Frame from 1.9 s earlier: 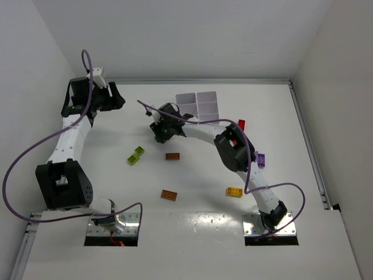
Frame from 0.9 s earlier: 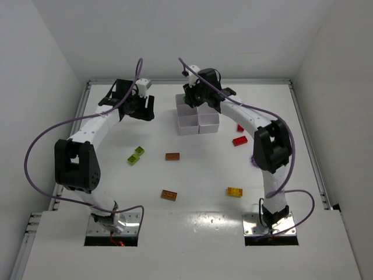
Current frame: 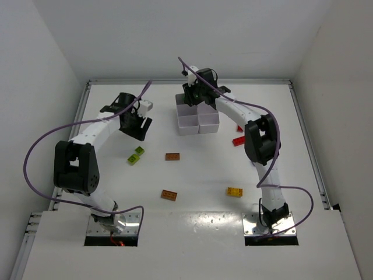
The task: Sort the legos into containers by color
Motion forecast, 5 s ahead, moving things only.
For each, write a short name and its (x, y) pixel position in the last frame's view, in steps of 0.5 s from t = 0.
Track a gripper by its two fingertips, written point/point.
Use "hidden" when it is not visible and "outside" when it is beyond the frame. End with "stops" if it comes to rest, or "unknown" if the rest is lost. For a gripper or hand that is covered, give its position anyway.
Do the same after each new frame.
lime green square brick: (133, 159) (133, 159) (133, 159) (133, 159) (133, 159) (133, 159) (133, 159) (140, 151) (168, 120) (191, 98) (190, 109)
robot's left gripper: (131, 133)/(144, 139) (129, 145)/(141, 153) (133, 152)/(141, 157) (138, 149)/(143, 152) (115, 115)/(121, 115) (107, 119)/(112, 118) (103, 126)/(108, 124) (100, 127)/(105, 125) (114, 127)/(120, 126) (160, 116)/(165, 118) (175, 108)/(180, 109)
robot's right gripper: (187, 101)/(191, 98) (188, 101)/(192, 99) (184, 102)/(193, 97) (189, 98)/(195, 93) (170, 145)/(171, 131) (146, 157)/(143, 140) (137, 165)/(132, 150) (135, 169)/(131, 158) (150, 157)/(150, 152) (192, 101)/(196, 98) (190, 112)/(194, 111)

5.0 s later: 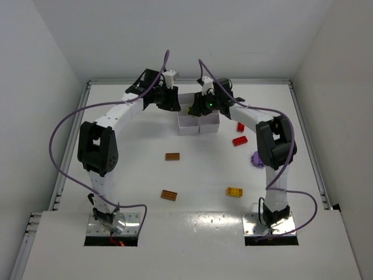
brown rectangular brick: (173, 156) (173, 156) (173, 156) (173, 156) (173, 156) (173, 156) (172, 156) (177, 151) (182, 121) (185, 121) (185, 122)
robot's left gripper: (175, 108)/(180, 109) (179, 108)/(184, 109) (187, 108)/(192, 110) (186, 109)/(193, 111) (176, 85)/(191, 90) (136, 107)/(150, 115) (125, 121)/(139, 132) (129, 129)/(138, 148) (148, 141)/(148, 163) (164, 151)/(162, 170) (168, 153)/(165, 172)
robot's right gripper: (190, 112)/(194, 111) (184, 110)/(192, 106) (195, 107)/(205, 102) (202, 109)/(212, 103) (187, 136)/(192, 126) (170, 158)/(171, 145) (175, 160)/(174, 150) (179, 156)/(180, 152) (185, 116)/(187, 111) (187, 127)/(189, 123) (189, 126)/(191, 121)

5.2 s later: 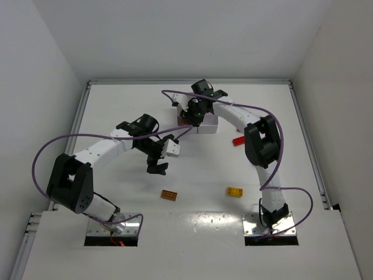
brown rectangular brick: (169, 195) (169, 195) (169, 195) (169, 195) hidden hidden hidden (188, 123) (189, 123) hidden (187, 124)
robot's left gripper: (170, 155)/(166, 174) (173, 161)/(166, 180) (173, 179)/(163, 196) (177, 186)/(168, 204) (178, 190)/(176, 193) (194, 128)/(196, 135) (193, 117)/(197, 121) (194, 114)/(197, 119) (191, 116)/(194, 121) (191, 112)/(197, 123) (171, 73)/(190, 86)
robot's right gripper: (190, 125)/(191, 121) (190, 128)/(193, 118) (194, 117)/(199, 108) (207, 113)/(213, 103) (215, 113)/(222, 103) (219, 110)/(228, 100) (236, 93)/(251, 89) (235, 92)/(250, 89) (234, 92)/(249, 89) (235, 96)/(249, 92) (238, 117)/(250, 114)

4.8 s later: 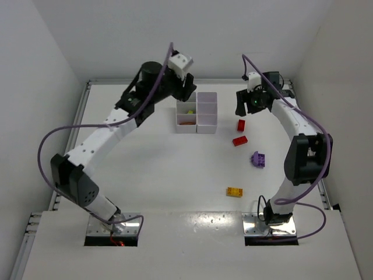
red brick: (241, 125) (241, 125) (241, 125) (247, 122) (272, 109) (280, 111) (295, 110) (260, 96) (226, 90) (205, 92) (206, 100)
red brick: (240, 141) (240, 141) (240, 141) (240, 141) (240, 141) (240, 141) (241, 138) (223, 113) (195, 92) (173, 84) (176, 89)
robot's left gripper: (185, 78)/(197, 87) (167, 92)/(185, 102) (171, 94)/(188, 104) (178, 99)/(192, 112) (227, 131)/(231, 148) (232, 134)/(236, 149) (239, 134)/(242, 142) (222, 133)/(224, 137) (177, 78)/(182, 80) (171, 83)/(175, 85) (173, 88)/(177, 89)
robot's right gripper: (237, 113)/(249, 109) (232, 127)/(244, 127) (238, 123)/(250, 125) (239, 125)/(244, 125) (271, 105)/(276, 107) (278, 107)/(284, 109) (294, 106)/(300, 108) (272, 101)/(278, 103) (209, 80)/(214, 79) (202, 89)/(206, 88) (204, 98)/(209, 95)

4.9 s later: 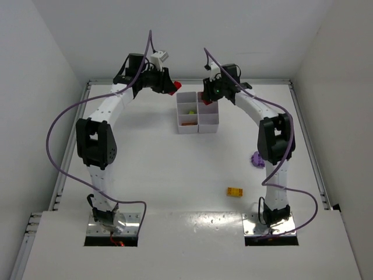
red brick: (206, 99) (207, 112) hidden hidden hidden hidden hidden hidden hidden hidden hidden
red brick: (175, 88) (187, 93) (201, 96) (207, 109) (210, 113) (210, 108) (209, 110) stops
robot's left gripper: (173, 87)/(177, 89) (184, 92)/(188, 95) (202, 97)/(205, 101) (207, 116)/(209, 121) (209, 112)/(211, 117) (207, 103)/(209, 108) (206, 99)/(209, 107) (209, 105)/(212, 114) (200, 123)/(202, 133) (196, 128)/(198, 138) (194, 126)/(197, 136)
robot's right gripper: (203, 97)/(208, 95) (210, 96)/(210, 95) (221, 89)/(234, 84) (240, 90)/(254, 87) (245, 90)/(259, 88) (245, 92)/(258, 90) (244, 94)/(258, 92) (243, 103)/(257, 100) (249, 146)/(262, 141) (249, 160)/(261, 155) (248, 161)/(257, 158)

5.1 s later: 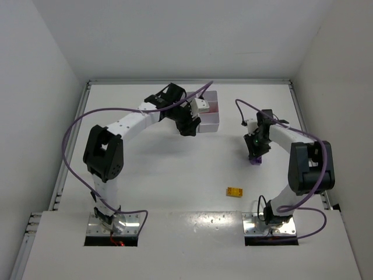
rounded purple brick: (255, 158) (256, 125) (263, 120) (267, 121) (229, 101) (205, 90) (204, 88) hidden hidden hidden hidden
flat purple brick: (259, 159) (256, 120) (256, 111) (256, 111) (256, 111) (256, 111) (256, 111) hidden (256, 111) stops
robot's left gripper: (193, 125)/(196, 135) (206, 113)/(208, 121) (236, 118)/(241, 127) (224, 122)/(231, 130) (175, 82)/(185, 86) (163, 96)/(172, 98) (163, 94)/(172, 96) (165, 97)/(173, 99) (171, 99)/(179, 102) stops
robot's right gripper: (251, 158)/(255, 157) (251, 135)/(253, 134) (279, 127)/(281, 127) (268, 122)/(270, 122) (224, 110)/(225, 109) (208, 93)/(209, 92) (208, 92)/(209, 90) (208, 104)/(214, 94) (242, 71)/(255, 65) (259, 101)/(271, 99) (252, 106)/(263, 100)

